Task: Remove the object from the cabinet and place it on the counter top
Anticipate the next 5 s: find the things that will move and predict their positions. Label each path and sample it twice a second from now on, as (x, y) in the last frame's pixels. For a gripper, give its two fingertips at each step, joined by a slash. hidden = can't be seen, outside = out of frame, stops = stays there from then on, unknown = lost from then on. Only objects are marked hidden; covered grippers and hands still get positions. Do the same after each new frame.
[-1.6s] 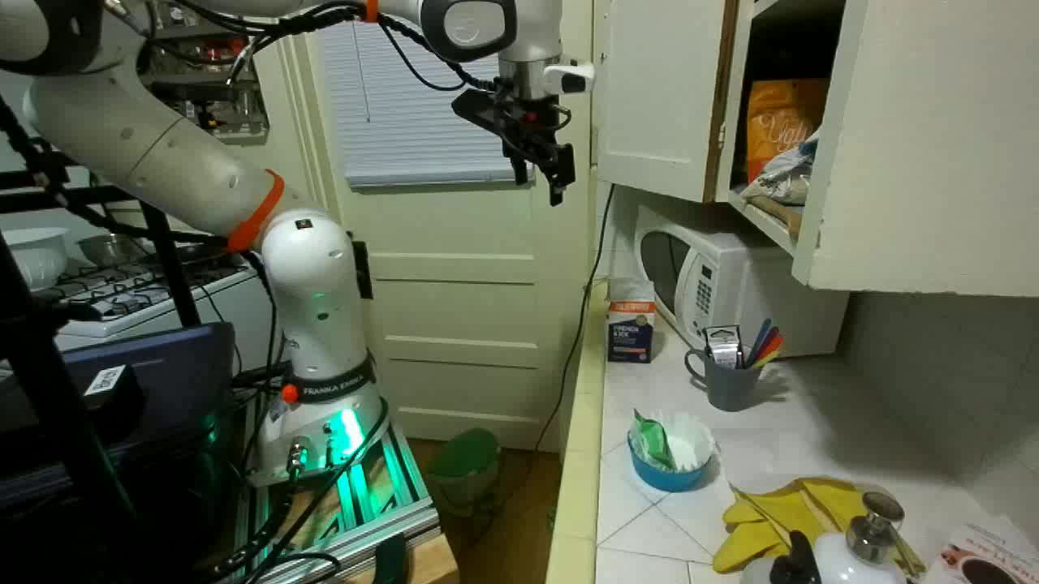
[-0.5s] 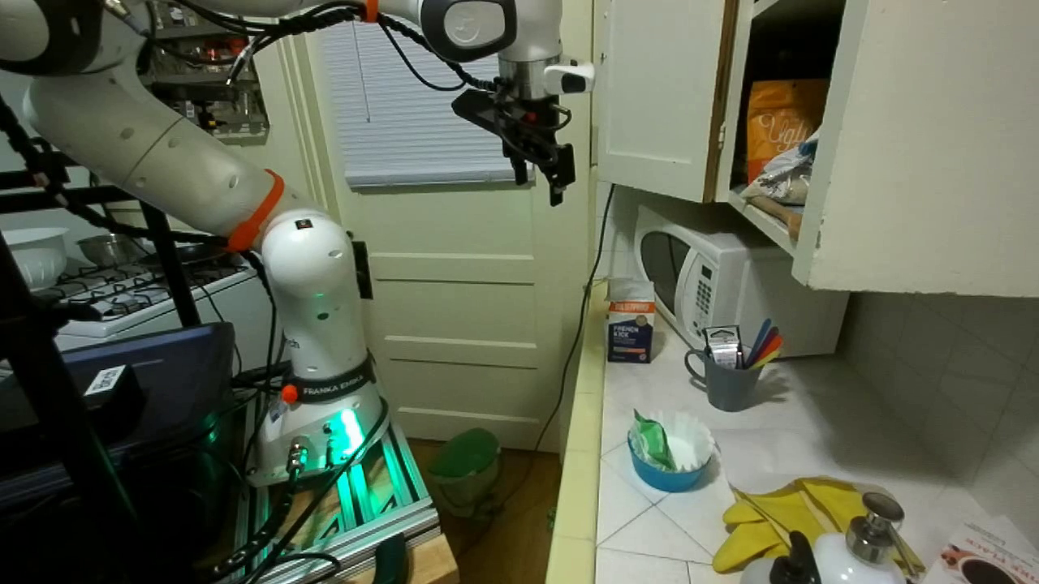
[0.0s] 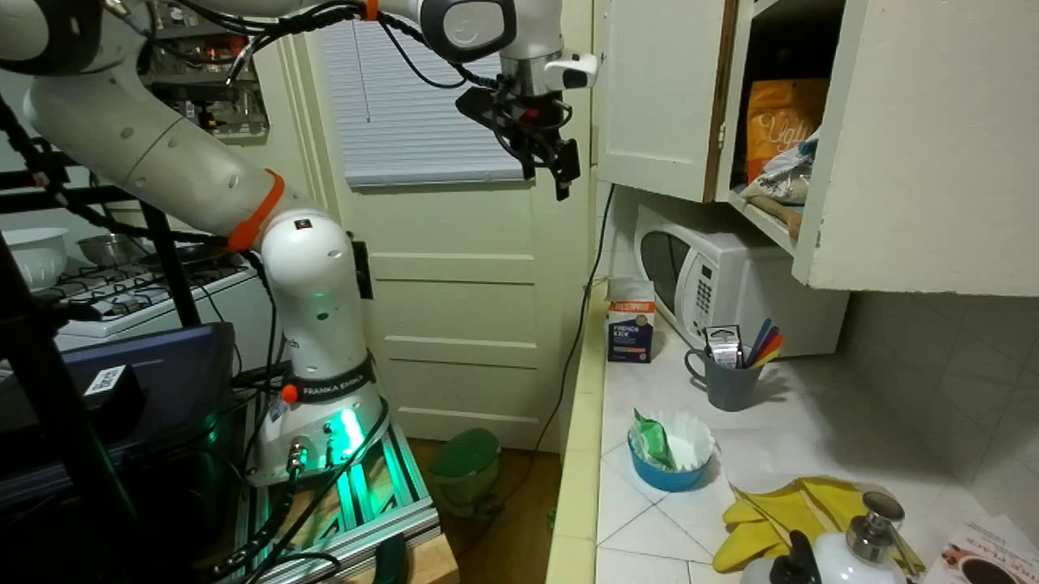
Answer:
gripper: (563, 200)/(531, 181) (615, 148)/(586, 130) (676, 110)/(643, 101) (685, 92)/(655, 83) (718, 92)/(688, 89) (761, 123)/(733, 117) (768, 117)/(740, 111) (787, 146)/(765, 132) (797, 150)/(772, 134) (819, 164)/(796, 144) (817, 153)/(807, 145)

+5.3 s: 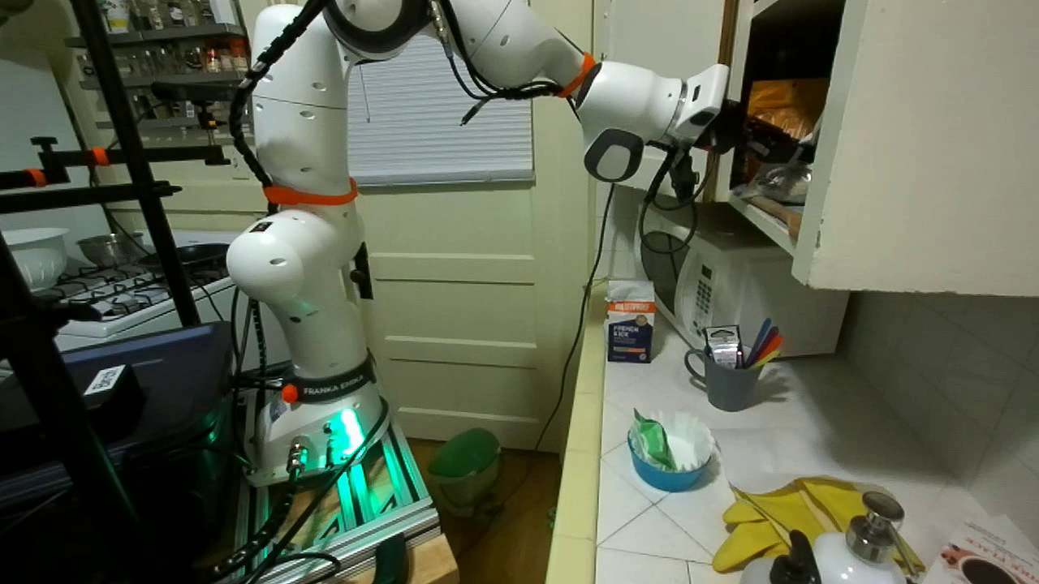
clear plastic bag of food: (789, 170) (787, 144) (781, 93) (755, 81) (692, 140) (653, 161) (635, 194) (618, 251) (640, 266) (648, 269) (648, 287)
gripper: (814, 155)/(810, 151) (815, 127)/(812, 123) (811, 55)/(806, 52) (766, 62)/(761, 60) (699, 139)/(695, 137) (666, 156)/(662, 154) (652, 187)/(648, 185) (617, 255)/(613, 252) (658, 252)/(653, 250) (656, 259)/(650, 258) (672, 261)/(666, 260)

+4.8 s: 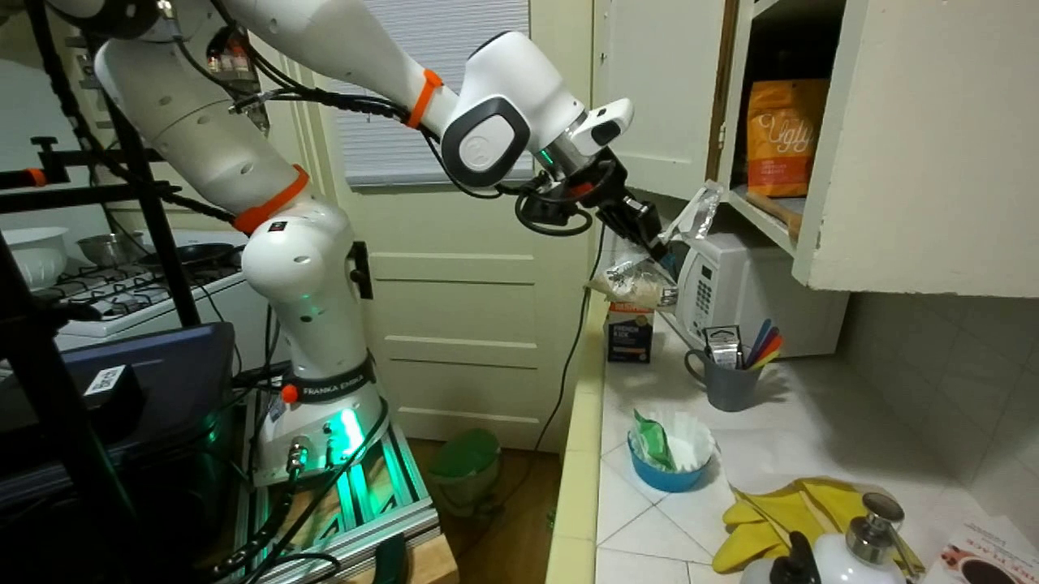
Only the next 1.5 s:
clear plastic bag of food: (649, 268) (647, 317) (645, 367) (638, 382)
gripper: (661, 256)/(656, 256) (678, 289)/(672, 287) (655, 333)/(648, 330) (666, 332)/(639, 324)

